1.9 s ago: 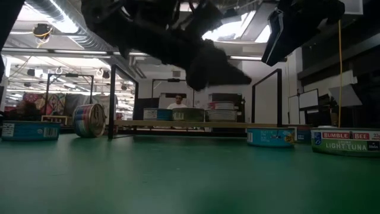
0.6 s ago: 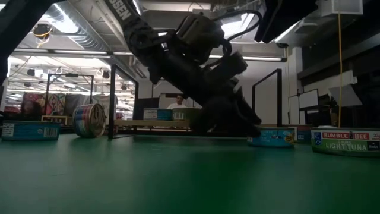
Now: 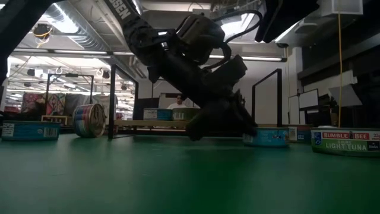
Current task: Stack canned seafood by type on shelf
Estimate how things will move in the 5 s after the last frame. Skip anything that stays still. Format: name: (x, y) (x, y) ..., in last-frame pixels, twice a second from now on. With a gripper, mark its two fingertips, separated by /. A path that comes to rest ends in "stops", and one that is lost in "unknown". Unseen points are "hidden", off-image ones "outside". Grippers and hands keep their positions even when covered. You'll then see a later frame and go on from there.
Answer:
blue tuna can: (266, 137) (255, 136) (243, 130) (241, 121) (245, 116) (245, 118) (246, 117) (245, 119) (243, 121) stops
robot's left gripper: (254, 132)/(253, 136) (255, 132)/(255, 133) (246, 120)/(246, 120) (248, 103)/(248, 103) (252, 96)/(252, 96) (252, 97)/(252, 97) (253, 96)/(253, 96) (255, 94)/(256, 94) (243, 98)/(240, 109) (238, 103)/(234, 113) (237, 104)/(235, 111)
robot's right gripper: (265, 41)/(256, 42) (276, 44)/(264, 45) (284, 66)/(271, 66) (270, 96)/(262, 88) (267, 107)/(259, 97) (265, 115)/(256, 102) (261, 122)/(253, 108) (261, 124)/(255, 116) (258, 124)/(254, 117) (254, 122)/(250, 115) (255, 123)/(250, 115)

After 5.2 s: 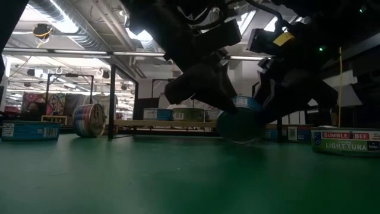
blue tuna can: (240, 120) (200, 87) (169, 76) (155, 93) (157, 97) (158, 98) (158, 99) (157, 100) (158, 101) stops
robot's left gripper: (237, 104)/(235, 111) (204, 68)/(202, 73) (167, 63)/(166, 69) (158, 86)/(157, 93) (160, 90)/(159, 96) (161, 89)/(159, 99) (162, 88)/(158, 100) (161, 94)/(156, 103) (160, 95)/(156, 104) (169, 82)/(167, 90) (164, 48)/(163, 51)
robot's right gripper: (256, 125)/(249, 113) (266, 99)/(254, 86) (266, 85)/(255, 73) stops

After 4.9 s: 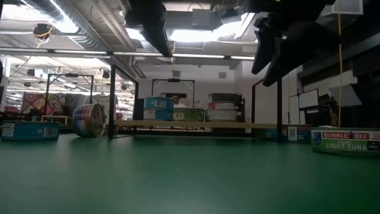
robot's left gripper: (168, 52)/(167, 56) (140, 49)/(140, 51) (89, 53)/(94, 55) (88, 37)/(95, 33) (62, 61)/(76, 58) (76, 91)/(91, 89) (77, 91)/(91, 89) (77, 91)/(91, 89) (78, 91)/(92, 89) (80, 98)/(93, 96) (73, 99)/(93, 96)
robot's right gripper: (265, 85)/(254, 74) (265, 85)/(254, 74) (265, 85)/(254, 74) (266, 86)/(254, 75) (266, 86)/(254, 75) (266, 86)/(254, 75) (264, 84)/(251, 76) (226, 62)/(225, 60) (222, 61)/(221, 58) stops

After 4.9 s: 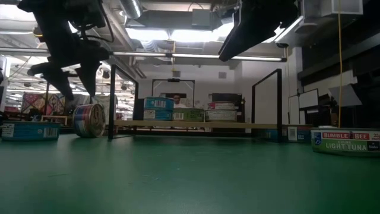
pink and blue can with gold lid: (89, 121) (89, 121) (89, 121) (89, 121) (89, 121) (90, 121) (76, 113) (73, 92) (72, 68) (96, 39) (156, 2)
robot's left gripper: (73, 99)/(93, 96) (74, 100)/(94, 98) (74, 103)/(94, 102) (76, 111)/(96, 109) (75, 120)/(93, 119) (78, 119)/(89, 119) (63, 112)/(75, 110) (66, 87)/(79, 77) (50, 69)/(60, 53) (86, 33)/(90, 9) (145, 2)/outside
robot's right gripper: (221, 60)/(220, 57) (222, 61)/(220, 57) (224, 62)/(221, 58) (223, 61)/(221, 58) (222, 61)/(220, 58) (222, 61)/(220, 57) (222, 61)/(220, 57) (218, 57)/(217, 55) (207, 45)/(209, 47) (216, 42)/(214, 45) (219, 27)/(213, 26)

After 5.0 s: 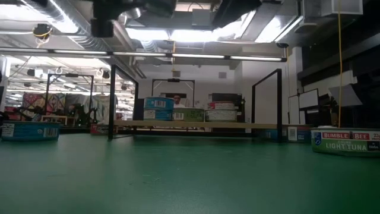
pink and blue can with gold lid: (156, 2) (163, 0) (164, 0) hidden hidden hidden hidden hidden hidden (168, 0) (176, 10)
robot's left gripper: (145, 2)/outside outside outside outside outside outside outside outside outside outside (163, 18)/outside
robot's right gripper: (219, 27)/(213, 26) (213, 16)/(205, 13) outside outside outside outside outside outside outside outside (186, 10)/outside

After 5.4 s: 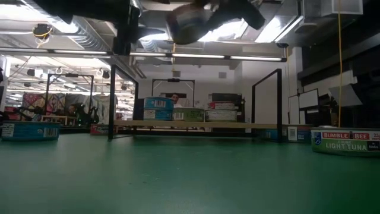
pink and blue can with gold lid: (188, 24) (191, 55) (188, 80) (187, 87) (186, 94) (186, 95) (186, 97) (185, 101) stops
robot's left gripper: (165, 32)/(169, 4) (164, 29)/outside (164, 27)/outside (163, 30)/(165, 2) (163, 31)/(165, 3) (163, 31)/(165, 4) (162, 33)/(164, 5) (162, 33)/(164, 5) (162, 14)/outside (130, 4)/outside (23, 82)/(24, 58)
robot's right gripper: (201, 29)/(193, 17) (201, 56)/(195, 48) (194, 82)/(191, 74) (192, 93)/(190, 85) (192, 95)/(189, 88) (192, 100)/(189, 93) (192, 101)/(189, 93) (194, 105)/(188, 93) (193, 98)/(187, 85) (196, 81)/(190, 70) (194, 69)/(183, 64)

